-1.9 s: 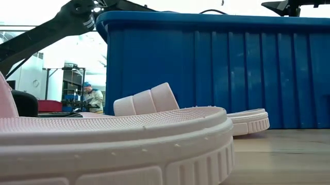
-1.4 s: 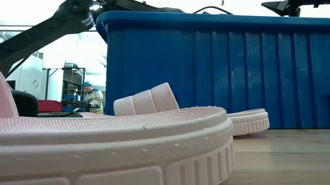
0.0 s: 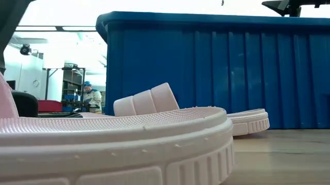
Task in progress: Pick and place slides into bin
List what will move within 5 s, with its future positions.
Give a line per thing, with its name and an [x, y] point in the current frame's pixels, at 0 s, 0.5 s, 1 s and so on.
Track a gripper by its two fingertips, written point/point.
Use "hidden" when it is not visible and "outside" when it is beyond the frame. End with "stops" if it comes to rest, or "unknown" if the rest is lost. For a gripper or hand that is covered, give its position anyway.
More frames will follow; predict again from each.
blue plastic bin: [219, 71] [219, 71] [219, 71] [219, 71] [219, 71] [219, 71] [218, 71] [217, 71] [216, 71] [215, 71] [212, 71]
left gripper: outside outside outside [41, 9]/[56, 16] [7, 7]/[40, 24] [6, 7]/[39, 25] [6, 7]/[39, 25] [6, 8]/[39, 25] [7, 11]/[39, 28] stops

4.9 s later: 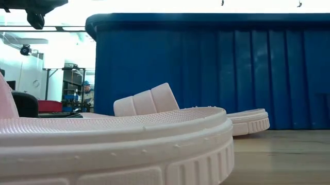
pink slide sandal: [175, 115] [175, 115] [175, 115] [175, 115] [175, 115] [176, 93] [176, 71] [176, 49] hidden hidden hidden
pink slide sandal: [108, 146] [108, 146] [108, 146] [108, 146] [108, 146] [106, 147] [103, 148] [101, 149] stops
blue plastic bin: [212, 71] [210, 71] [208, 71] [206, 71] stops
right gripper: outside [178, 0]/[203, 9] [166, 46]/[196, 72] [155, 73]/[184, 94] [149, 86]/[175, 100] [149, 63]/[170, 72] [149, 40]/[164, 44] [150, 17]/[159, 16] outside outside outside

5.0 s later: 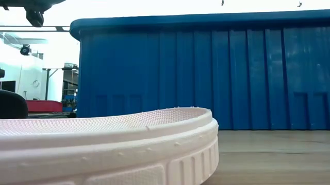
pink slide sandal: hidden [202, 0] [215, 2] [224, 5] hidden hidden hidden hidden hidden hidden hidden
right gripper: outside outside outside outside [229, 44]/[234, 45] [229, 60]/[234, 61] [230, 78]/[235, 79] [229, 88]/[242, 89] [224, 82]/[245, 83] [219, 64]/[242, 65] [217, 33]/[241, 35]

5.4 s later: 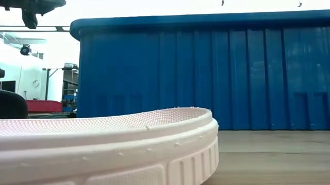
blue plastic bin: [205, 71] [205, 71] [205, 71] [204, 71] [201, 71] stops
right gripper: outside outside outside outside outside outside outside outside outside [0, 57]/[0, 85] [0, 82]/[0, 95]

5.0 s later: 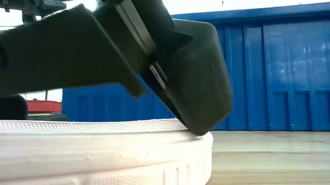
pink slide sandal: [98, 153] [101, 87] [103, 35] hidden hidden hidden [239, 3] hidden hidden hidden hidden
right gripper: [0, 82]/[0, 95] outside outside outside outside outside outside [235, 46]/[240, 47] [233, 72]/[238, 73] [233, 85]/[238, 86] [226, 82]/[240, 83]

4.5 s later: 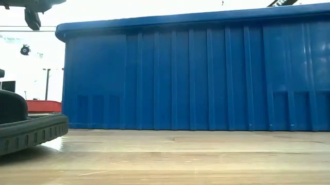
left gripper: [8, 9]/[37, 30] [8, 9]/[37, 30] [8, 9]/[37, 30] [8, 9]/[37, 30] [8, 9]/[37, 30] [8, 8]/[38, 28] [8, 7]/[40, 27] [4, 2]/[45, 22] outside outside outside
right gripper: [233, 85]/[238, 86] [226, 82]/[240, 83] [218, 78]/[240, 79] [212, 69]/[236, 70] [209, 57]/[233, 58] outside outside outside outside [239, 2]/[242, 5] [244, 3]/[247, 6]

